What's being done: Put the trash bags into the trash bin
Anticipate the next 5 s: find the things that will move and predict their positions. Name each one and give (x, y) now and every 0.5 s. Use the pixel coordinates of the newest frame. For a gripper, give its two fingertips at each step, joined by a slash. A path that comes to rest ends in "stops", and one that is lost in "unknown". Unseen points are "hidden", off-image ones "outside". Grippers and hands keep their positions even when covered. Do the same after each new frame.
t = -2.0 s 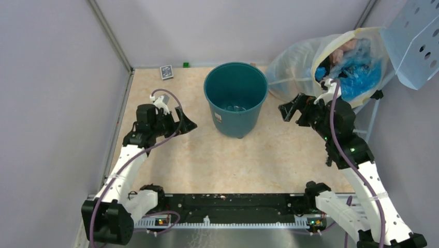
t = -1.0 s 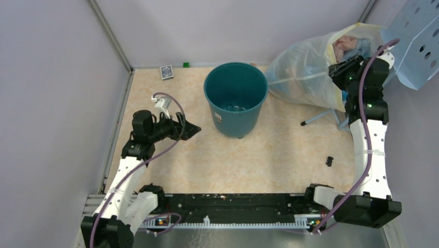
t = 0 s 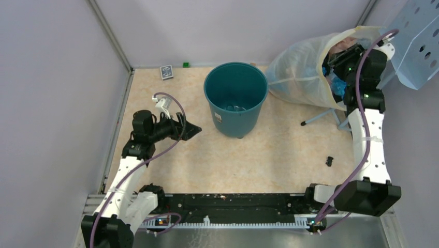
black trash bag: (327, 66) (327, 66) (331, 62) (327, 63) (292, 103) (264, 134) (252, 143) (239, 152) (229, 158) (226, 158) (224, 157)
teal trash bin: (236, 99) (236, 99) (236, 99) (236, 99) (236, 99) (238, 97) (245, 89) (250, 83) stops
robot's left gripper: (189, 126)/(201, 128) (189, 126)/(201, 128) (190, 128)/(201, 129) (190, 128)/(201, 129) (198, 138)/(207, 137) (223, 142)/(233, 142) (236, 109)/(247, 109) (214, 133)/(227, 137) (215, 152)/(226, 156) (215, 159)/(225, 162) (218, 161)/(218, 161)
robot's right gripper: (332, 55)/(338, 62) (319, 54)/(322, 57) (332, 53)/(332, 53) (341, 45)/(341, 45) (300, 85)/(300, 85) (273, 129)/(273, 129) (267, 139)/(267, 139) (237, 145)/(247, 143) (246, 155)/(254, 154) (238, 158)/(244, 157) (241, 154)/(249, 152)

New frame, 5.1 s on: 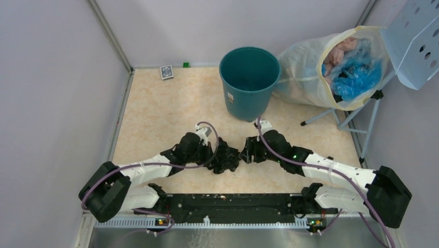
black trash bag: (224, 157) (231, 152) (231, 145) (224, 146) (229, 156) (231, 158) (233, 150) (237, 139) (230, 131) (231, 143) (226, 141)
robot's left gripper: (218, 161)/(218, 161) (226, 154)/(226, 154) (214, 146)/(214, 146) (204, 150)/(204, 150) (211, 156)/(211, 156) (212, 156)/(212, 156) (204, 154)/(204, 154) (199, 146)/(199, 146) (187, 122)/(187, 122) (200, 128)/(201, 128) (209, 124)/(210, 124)
robot's right gripper: (240, 155)/(249, 153) (239, 157)/(243, 156) (256, 149)/(256, 149) (257, 151)/(263, 150) (226, 144)/(236, 139) (229, 143)/(232, 142) (265, 127)/(265, 127) (281, 132)/(281, 132) (281, 137)/(281, 137) (257, 145)/(269, 143) (218, 153)/(226, 144)

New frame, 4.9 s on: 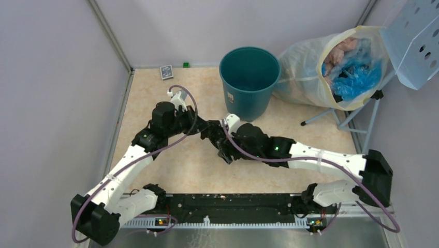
black trash bag: (226, 141) (226, 141) (243, 140) (243, 136) (241, 138) (242, 139) (240, 137) (235, 137) (231, 144) (232, 152) (246, 152)
robot's left gripper: (209, 124)/(210, 124) (201, 125)/(212, 122) (195, 128)/(208, 128) (202, 139)/(212, 141) (213, 136)/(220, 138) (223, 131)/(223, 131) (214, 134)/(214, 134) (216, 130)/(216, 130) (217, 128)/(217, 128) (212, 132)/(218, 129) (205, 142)/(215, 142)
robot's right gripper: (219, 153)/(228, 144) (227, 136)/(227, 136) (242, 128)/(242, 128) (242, 124)/(242, 124) (238, 124)/(238, 124) (241, 125)/(241, 125) (258, 122)/(266, 121) (235, 144)/(249, 132) (223, 151)/(231, 144) (229, 144)/(229, 144) (245, 139)/(245, 139)

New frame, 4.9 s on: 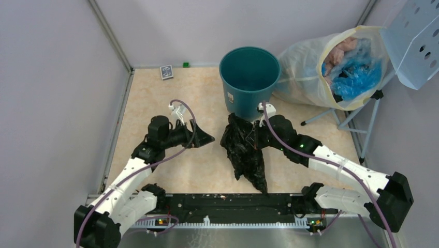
black trash bag: (245, 151) (248, 156) (247, 157) (246, 158) (245, 158) (244, 157) (239, 151) (236, 153) (236, 156) (236, 156) (238, 152)
robot's left gripper: (204, 139)/(214, 138) (218, 149)/(226, 149) (225, 150)/(230, 150) (229, 148)/(230, 148) (232, 143)/(232, 143) (230, 141)/(230, 141) (212, 139)/(217, 139) (207, 144)/(216, 144) (207, 154)/(217, 154) (212, 156)/(221, 156) (214, 153)/(214, 153)
robot's right gripper: (246, 138)/(246, 138) (244, 141)/(244, 141) (243, 142)/(243, 142) (244, 143)/(245, 143) (242, 147)/(252, 141) (245, 148)/(245, 148) (262, 138)/(263, 138) (236, 159)/(246, 153) (230, 151)/(234, 149) (234, 146)/(234, 146) (254, 132)/(254, 132)

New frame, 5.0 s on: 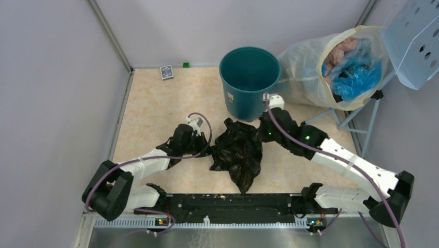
black trash bag: (238, 152) (241, 138) (216, 80) (224, 129) (231, 89) (230, 138) (232, 138) (237, 154) (228, 161) (223, 159) (217, 158)
robot's left gripper: (214, 151)/(214, 151) (209, 124)/(209, 124) (185, 85)/(185, 85) (199, 144)/(199, 144) (199, 113)/(199, 113) (204, 147)/(204, 147) (213, 142)/(213, 142) (212, 154)/(212, 154) (212, 151)/(212, 151) (212, 149)/(212, 149) (215, 134)/(215, 134)
robot's right gripper: (259, 129)/(259, 129) (280, 117)/(280, 117) (275, 77)/(275, 77) (258, 141)/(258, 141) (263, 98)/(263, 98) (265, 142)/(265, 142) (256, 146)/(256, 146) (262, 162)/(267, 152) (255, 148)/(265, 137) (239, 128)/(244, 127) (249, 123)/(265, 119)

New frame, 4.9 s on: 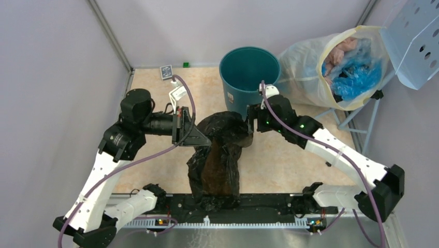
black trash bag: (218, 158) (212, 160) (208, 157) (217, 144) (226, 143) (231, 152) (224, 155) (226, 149) (224, 142) (218, 135) (197, 115)
robot's left gripper: (212, 141)/(212, 141) (225, 114)/(225, 114) (225, 109)/(225, 109) (223, 109)/(223, 109) (220, 112)/(220, 112) (215, 115)/(215, 115) (189, 121)/(204, 126) (189, 143)/(203, 144) (201, 159)/(211, 157) (206, 152)/(206, 152) (156, 107)/(156, 107)
robot's right gripper: (245, 123)/(260, 120) (243, 126)/(254, 118) (222, 150)/(233, 139) (228, 140)/(238, 134) (226, 144)/(242, 133) (240, 136)/(240, 136) (225, 107)/(225, 107) (215, 104)/(215, 104) (214, 98)/(214, 98) (215, 95)/(215, 95) (220, 77)/(220, 77)

